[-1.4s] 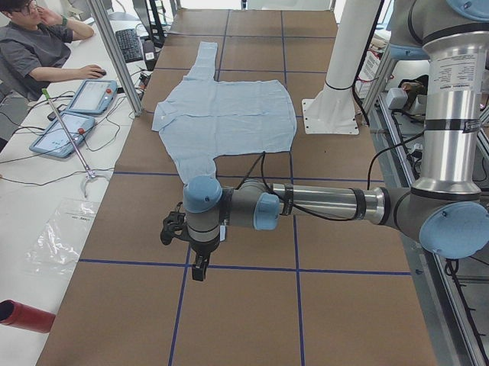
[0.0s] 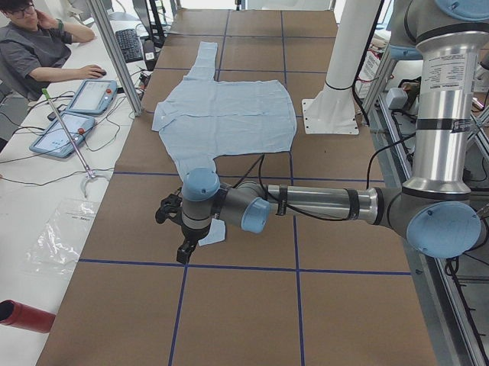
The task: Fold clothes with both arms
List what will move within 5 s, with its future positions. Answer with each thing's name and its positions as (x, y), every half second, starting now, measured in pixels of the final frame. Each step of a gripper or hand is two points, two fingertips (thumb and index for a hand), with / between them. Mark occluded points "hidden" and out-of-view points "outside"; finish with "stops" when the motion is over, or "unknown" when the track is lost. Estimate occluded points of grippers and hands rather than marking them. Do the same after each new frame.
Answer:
robot's right gripper: (239, 11)/(238, 6) (230, 25)/(228, 20) (220, 35)/(218, 28) (218, 41)/(215, 34) (217, 42)/(215, 35) (217, 43)/(216, 37) (215, 45)/(214, 41) (215, 46)/(214, 42) (216, 46)/(216, 42) (215, 43)/(215, 43) (207, 37)/(207, 37)

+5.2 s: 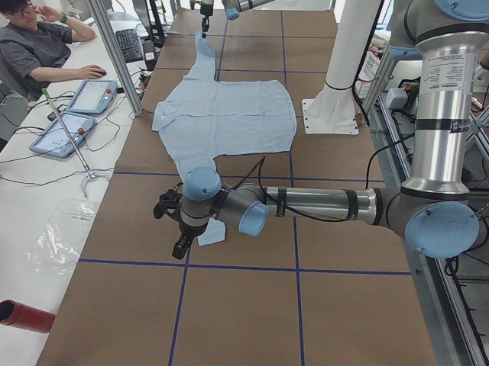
robot's left gripper: (181, 255)/(196, 232) (184, 254)/(198, 231) (185, 255)/(199, 232) (186, 257)/(200, 234) (186, 258)/(200, 234) (185, 257)/(199, 234) (183, 252)/(194, 228) (197, 240)/(201, 217) (217, 240)/(215, 219) (220, 246)/(217, 227) (223, 243)/(221, 228)
robot's right gripper: (205, 39)/(205, 39) (201, 57)/(201, 57) (195, 78)/(195, 78) (196, 100)/(196, 100) (201, 114)/(201, 113) (204, 121)/(202, 115) (200, 115)/(199, 106) (200, 86)/(200, 77) (208, 59)/(207, 50) (215, 55)/(214, 46) (216, 54)/(214, 46)

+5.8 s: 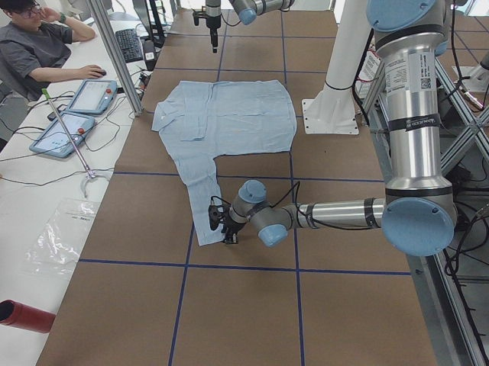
light blue long-sleeved shirt: (219, 130) (219, 130) (219, 130) (219, 128) (220, 125) (221, 122) (222, 120) (222, 118) stops
robot's left gripper: (225, 242)/(223, 232) (224, 240)/(223, 233) (223, 228)/(223, 228) (207, 193)/(207, 193) (190, 144)/(190, 143) (194, 101)/(194, 101) (204, 76)/(204, 75) (210, 76)/(210, 76) (220, 75)/(220, 75) (216, 83)/(216, 83) (233, 79)/(231, 75)
robot's right gripper: (216, 53)/(214, 45) (216, 53)/(214, 45) (217, 52)/(215, 44) (223, 50)/(221, 41) (228, 48)/(226, 40) (232, 46)/(230, 38) stops

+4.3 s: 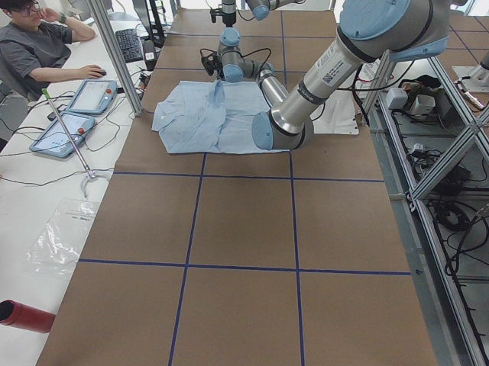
robot's left gripper: (219, 79)/(219, 79) (224, 81)/(224, 81) (236, 85)/(234, 75) (233, 93)/(229, 76) (237, 104)/(234, 87) (242, 104)/(240, 87) (243, 104)/(241, 87) (243, 107)/(241, 89) stops
robot's right gripper: (232, 47)/(230, 39) (232, 47)/(230, 39) (232, 47)/(230, 39) (232, 48)/(230, 40) (239, 58)/(239, 51) (266, 74)/(265, 66) (276, 76)/(275, 68) (276, 81)/(275, 73) (276, 84)/(274, 77) stops

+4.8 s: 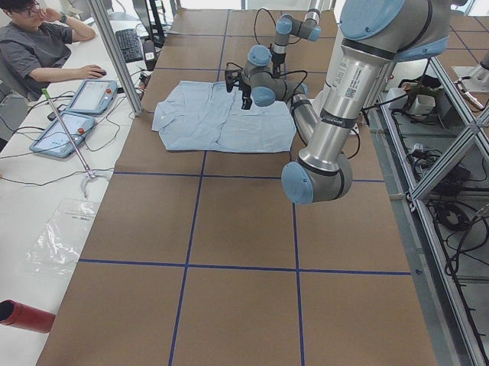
robot's left gripper: (243, 108)/(241, 91) (243, 109)/(240, 91) (243, 109)/(240, 92) (242, 109)/(240, 92) (243, 117)/(241, 100) (262, 140)/(259, 124) (280, 151)/(277, 138) (288, 152)/(284, 140) (283, 153)/(280, 142) stops

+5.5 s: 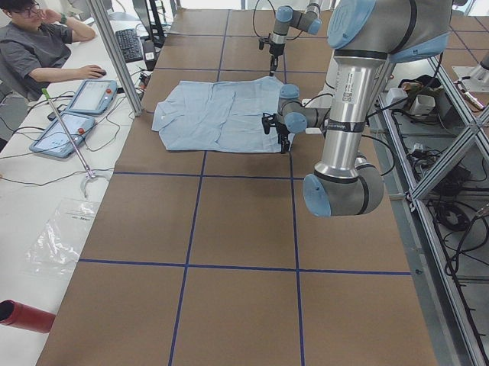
hand on the right: (98, 78)/(105, 73) (98, 78)/(105, 73) (98, 78)/(105, 73) (92, 77)/(99, 74) (68, 76)/(73, 78) (45, 76)/(48, 82) (38, 97)/(38, 103) stops
robot's left gripper: (283, 153)/(280, 144) (283, 154)/(280, 144) (283, 153)/(280, 145) (283, 153)/(281, 146) (282, 151)/(282, 148) (282, 143)/(282, 143) (278, 142)/(278, 142) (276, 143)/(276, 143) (276, 143)/(276, 143) (275, 142)/(275, 142) (269, 140)/(269, 140)
robot's right gripper: (272, 77)/(272, 77) (271, 77)/(271, 77) (271, 76)/(271, 76) (271, 76)/(271, 76) (270, 76)/(270, 76) (269, 75)/(269, 75) (268, 74)/(268, 74) (265, 72)/(265, 72) (263, 71)/(263, 71) (261, 70)/(261, 70) (257, 66)/(257, 66)

